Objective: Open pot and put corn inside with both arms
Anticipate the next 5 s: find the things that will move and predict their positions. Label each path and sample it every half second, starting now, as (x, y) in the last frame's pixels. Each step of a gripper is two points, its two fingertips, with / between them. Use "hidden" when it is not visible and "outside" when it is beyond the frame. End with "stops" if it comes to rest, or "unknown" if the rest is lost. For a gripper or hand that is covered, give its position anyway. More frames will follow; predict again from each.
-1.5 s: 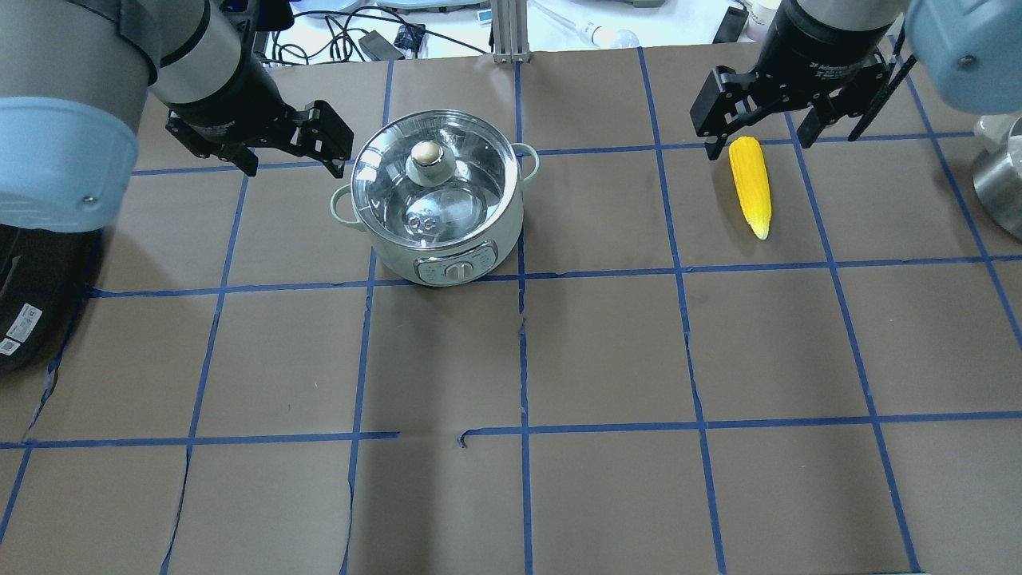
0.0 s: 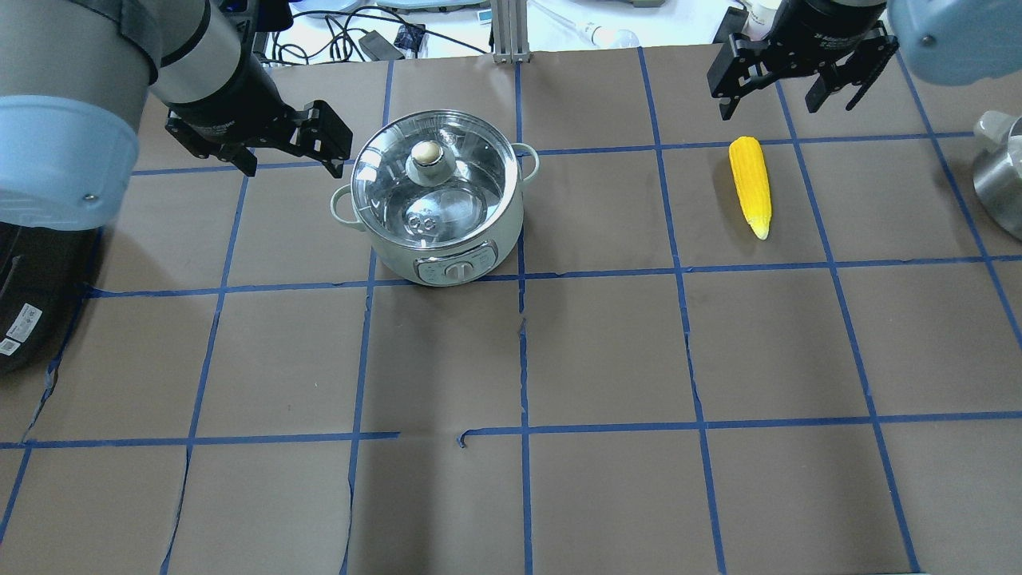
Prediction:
glass pot lid: (434, 177) (434, 177) (434, 177) (434, 177) (434, 177) (434, 177) (433, 174) (389, 165) (284, 167) (224, 204) (218, 250)
yellow corn cob: (751, 187) (751, 187) (751, 187) (751, 187) (753, 189) (762, 175) (725, 150) (649, 134) (550, 137) (459, 145) (422, 160)
robot's left gripper: (258, 170)/(337, 170) (267, 167)/(342, 164) (319, 164)/(385, 157) (367, 159)/(430, 148) (387, 162)/(447, 150) (399, 162)/(453, 151) (412, 159)/(444, 153) (382, 127)/(415, 123) (267, 132)/(300, 131) (190, 182)/(220, 184) (198, 234)/(225, 236)
robot's right gripper: (727, 114)/(806, 108) (729, 122)/(794, 120) (728, 153)/(784, 152) (727, 172)/(779, 173) (734, 177)/(763, 177) (745, 160)/(765, 160) (710, 129)/(731, 128) (630, 104)/(653, 103) (543, 112)/(567, 113) (441, 116)/(466, 120) (419, 136)/(443, 141)

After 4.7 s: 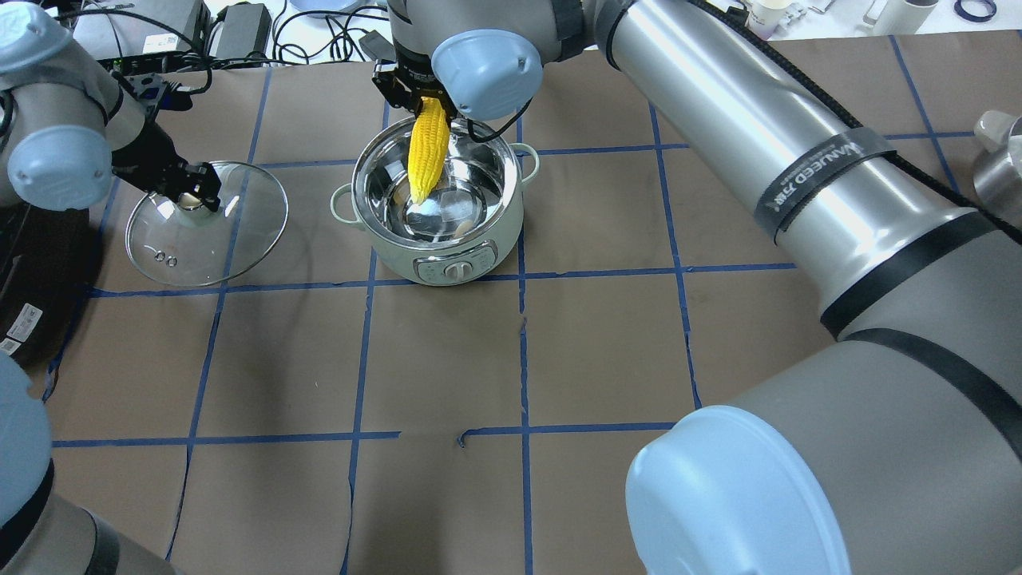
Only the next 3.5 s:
glass pot lid: (208, 224) (223, 260) stops
yellow corn cob: (426, 149) (423, 169) (439, 195) stops
robot's left gripper: (188, 203)/(216, 206) (203, 244)/(229, 245) (188, 242)/(234, 246) (152, 190)/(208, 191) (187, 130)/(260, 124) (239, 150)/(322, 145) (218, 167)/(300, 158) (208, 170)/(290, 158)
robot's right gripper: (426, 124)/(450, 128) (418, 142)/(443, 147) (401, 139)/(457, 150) (433, 115)/(498, 122) (575, 69)/(646, 66) (674, 135)/(752, 129) (679, 155)/(762, 149) (676, 155)/(758, 150)

